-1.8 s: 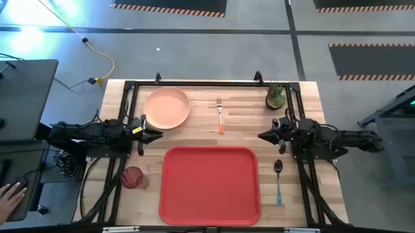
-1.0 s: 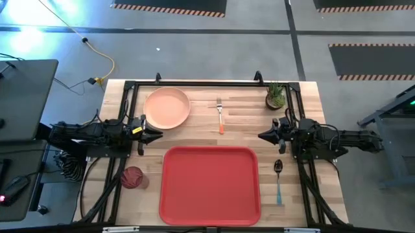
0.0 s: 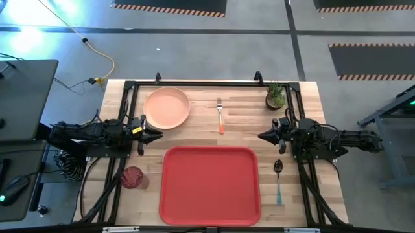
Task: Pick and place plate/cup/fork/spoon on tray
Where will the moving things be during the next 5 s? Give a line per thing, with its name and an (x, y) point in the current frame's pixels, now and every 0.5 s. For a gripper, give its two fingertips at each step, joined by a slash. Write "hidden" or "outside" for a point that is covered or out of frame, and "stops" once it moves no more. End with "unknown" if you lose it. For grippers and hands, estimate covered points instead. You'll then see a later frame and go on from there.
robot's right gripper: (257, 136)/(257, 136) (257, 136)/(257, 136) (257, 136)/(257, 136) (257, 137)/(257, 137) (257, 136)/(257, 136) (264, 127)/(264, 127) (272, 118)/(272, 118) (267, 125)/(267, 125) (263, 149)/(263, 149) (269, 167)/(269, 167) (274, 177)/(274, 177)

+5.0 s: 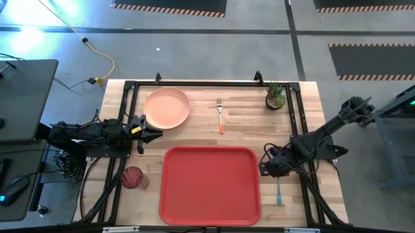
spoon with blue handle: (279, 182) (279, 182) (279, 182) (279, 182) (279, 182) (279, 182) (279, 183) (271, 183) (258, 180) (250, 181) (248, 184)
robot's right gripper: (274, 177)/(274, 177) (280, 183)/(280, 183) (281, 184)/(281, 184) (278, 183)/(283, 182) (276, 180)/(281, 179) (277, 181)/(281, 180) (278, 181)/(279, 181) (270, 183)/(270, 183) (257, 177)/(257, 177) (248, 178)/(248, 178) (248, 184)/(248, 184)

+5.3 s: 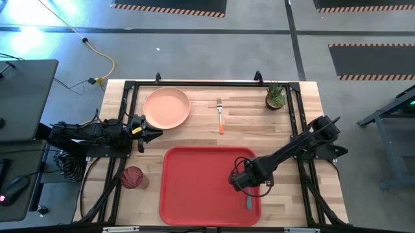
robot's left gripper: (163, 132)/(163, 133) (163, 132)/(163, 133) (163, 132)/(163, 133) (163, 132)/(163, 134) (163, 132)/(163, 133) (163, 132)/(163, 134) (163, 132)/(163, 134) (162, 128)/(162, 130) (160, 121)/(160, 125) (161, 120)/(161, 124) (168, 117)/(169, 121)
robot's right gripper: (249, 184)/(249, 184) (249, 184)/(249, 184) (249, 185)/(249, 185) (249, 186)/(249, 186) (247, 186)/(250, 186) (244, 186)/(247, 186) (242, 185)/(245, 186) (229, 170)/(232, 170) (225, 157)/(228, 157) (219, 145)/(222, 144) (217, 133)/(220, 132)

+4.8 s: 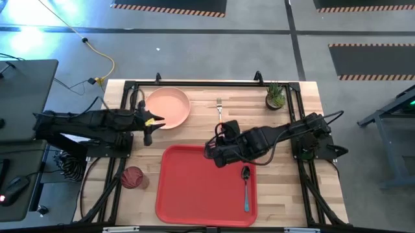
pink plate: (167, 107) (167, 107) (167, 107) (167, 107) (167, 107) (166, 106) (165, 106) (169, 107) (176, 107) (193, 121) (202, 145)
robot's left gripper: (165, 119)/(166, 123) (170, 114)/(171, 118) (174, 117)/(175, 121) (175, 122)/(177, 125) (176, 123)/(178, 127) (175, 122)/(177, 125) (176, 124)/(176, 124) (177, 125)/(177, 125) (178, 128)/(178, 128) (180, 143)/(180, 143) (181, 162)/(181, 162)
robot's right gripper: (217, 138)/(220, 137) (216, 125)/(219, 123) (215, 110)/(219, 108) (215, 108)/(219, 106) (216, 107)/(219, 106) (216, 107)/(219, 106) (216, 107)/(219, 106) (216, 106)/(219, 104) (218, 97)/(221, 95) (220, 94)/(223, 92) (216, 92)/(219, 91)

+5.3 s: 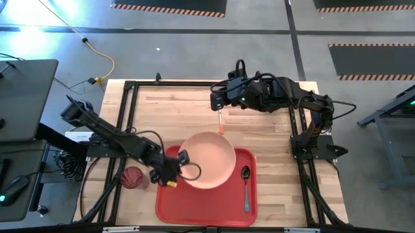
pink plate: (207, 160) (206, 180) (206, 186) stops
robot's left gripper: (181, 173)/(181, 173) (178, 186)/(178, 186) (178, 189)/(178, 189) (179, 189)/(179, 189) (180, 188)/(179, 188) (179, 186)/(178, 186) (175, 173)/(174, 173) (175, 149)/(174, 150) (173, 127)/(173, 128) (172, 117)/(172, 118) (172, 114)/(172, 115)
robot's right gripper: (215, 92)/(219, 91) (215, 92)/(219, 91) (215, 95)/(219, 94) (215, 97)/(218, 96) (215, 97)/(218, 96) (216, 97)/(220, 96) (218, 100)/(221, 100) (221, 100)/(224, 99) (218, 99)/(224, 97) (218, 108)/(223, 105) (217, 109)/(222, 106)

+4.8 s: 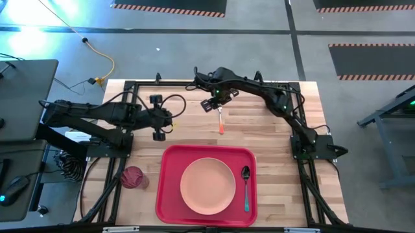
fork with orange handle: (220, 116) (220, 116) (220, 116) (220, 115) (220, 114) (225, 112) (231, 124) (238, 147) (244, 165) (244, 178) (240, 184)
robot's right gripper: (217, 108)/(222, 105) (219, 114)/(224, 111) (218, 117)/(223, 115) (220, 116)/(221, 116) (217, 113)/(217, 113) (220, 107)/(220, 107) (230, 117)/(230, 117) (241, 140)/(241, 140) (246, 159)/(246, 159) (243, 171)/(243, 171) (239, 180)/(239, 180)

